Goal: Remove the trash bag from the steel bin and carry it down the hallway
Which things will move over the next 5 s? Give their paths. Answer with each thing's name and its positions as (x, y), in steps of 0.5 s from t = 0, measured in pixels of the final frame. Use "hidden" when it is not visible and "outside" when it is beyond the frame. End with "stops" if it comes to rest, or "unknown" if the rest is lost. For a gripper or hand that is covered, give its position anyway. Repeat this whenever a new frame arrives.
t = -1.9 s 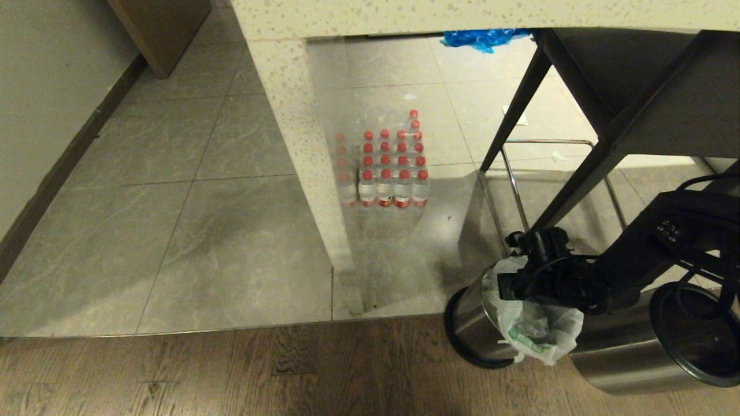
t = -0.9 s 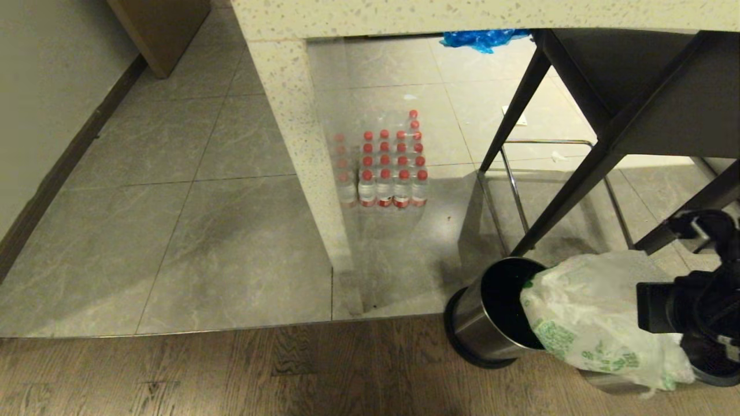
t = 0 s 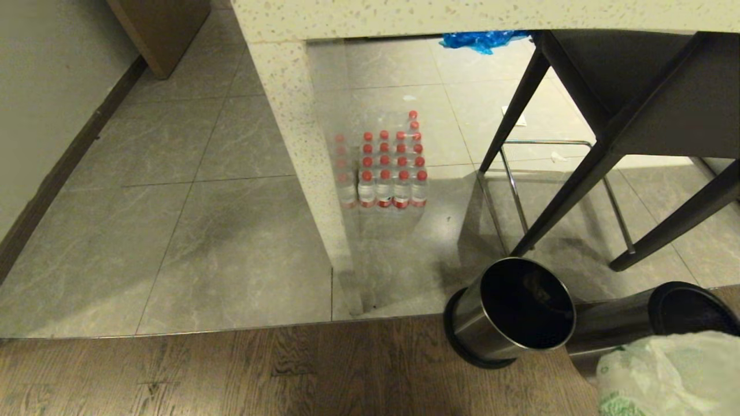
white trash bag with green print: (675, 379) (681, 384) (687, 388) (686, 388) (681, 388) (676, 394) stops

